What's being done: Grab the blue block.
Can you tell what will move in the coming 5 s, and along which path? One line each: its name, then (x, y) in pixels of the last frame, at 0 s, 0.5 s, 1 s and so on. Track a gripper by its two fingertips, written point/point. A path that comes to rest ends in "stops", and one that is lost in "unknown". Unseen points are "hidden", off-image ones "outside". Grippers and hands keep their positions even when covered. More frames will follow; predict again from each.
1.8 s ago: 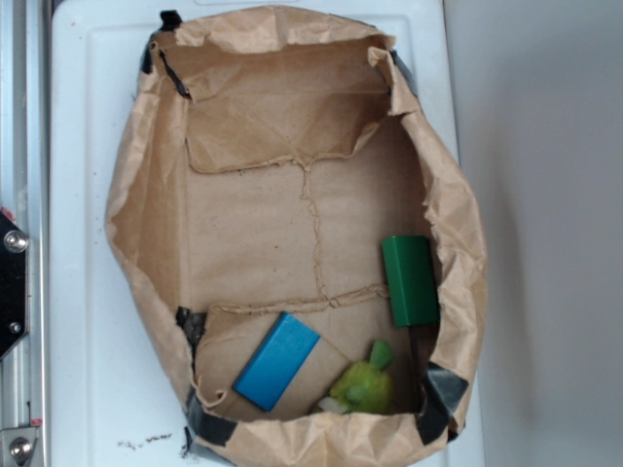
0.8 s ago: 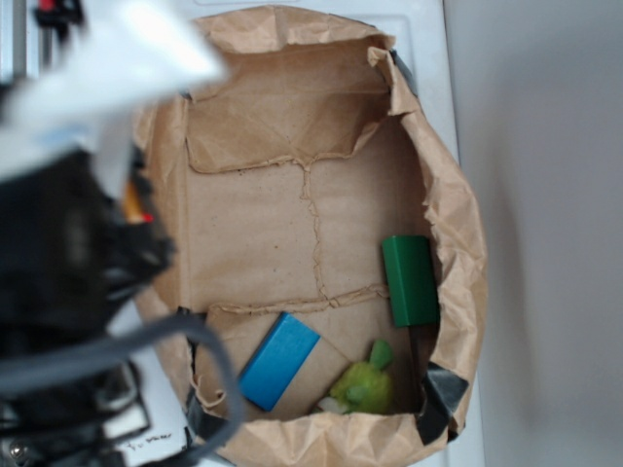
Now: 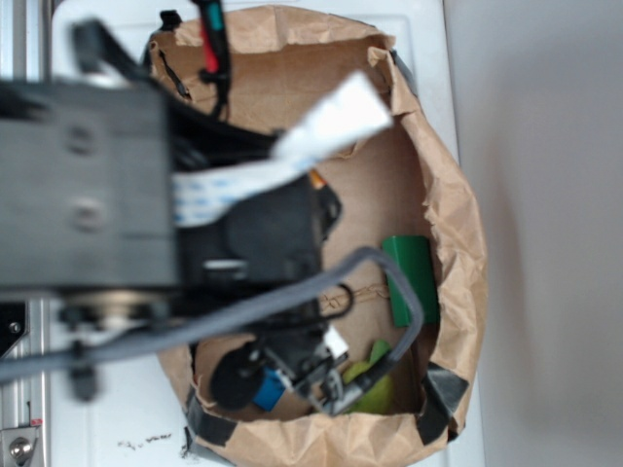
black robot gripper: (287, 214)/(243, 287) (311, 217)/(271, 284) (300, 222)/(261, 284) (246, 230)/(208, 288) (234, 238)/(200, 292) (234, 242)/(200, 296) (238, 263)/(204, 316) (259, 283)/(245, 341) (268, 292)/(277, 350) (255, 295)/(270, 353) (238, 311)/(258, 370)

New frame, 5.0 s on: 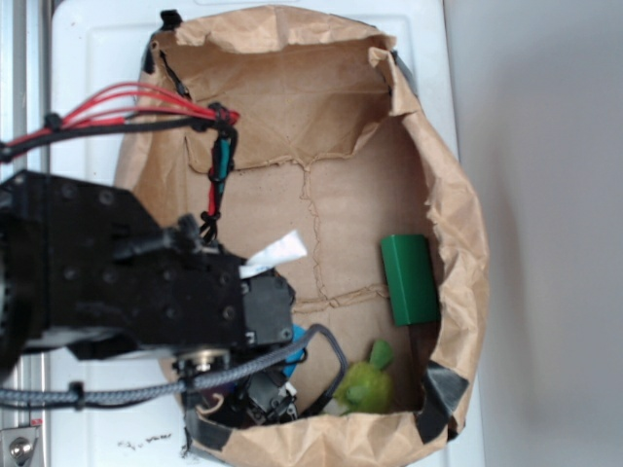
blue block: (276, 361) (276, 361) (276, 361) (276, 361) hidden hidden hidden hidden hidden hidden (276, 277)
green plush toy: (360, 385) (360, 385) (362, 387) (369, 390) (371, 391) (372, 391) (378, 390) (378, 390) (376, 390) (358, 386) (354, 384)
black robot gripper: (238, 311)/(258, 370) (247, 315)/(270, 374) (258, 316)/(287, 370) (258, 316)/(303, 366) (255, 323)/(310, 368) (252, 328)/(310, 371) (252, 331)/(311, 372) (258, 336)/(306, 369) (261, 340)/(299, 366) (249, 333)/(279, 365) (270, 278)/(291, 315)

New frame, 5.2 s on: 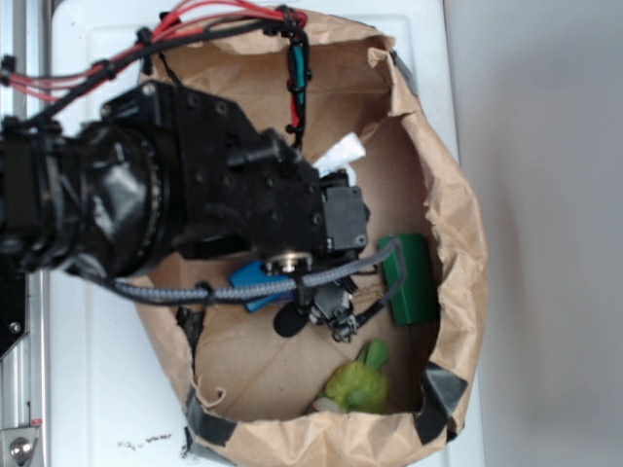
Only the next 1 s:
blue block: (276, 277) (258, 269) (249, 255)
black robot gripper: (282, 251)/(300, 290) (270, 240)/(285, 284) (271, 226)/(282, 274)

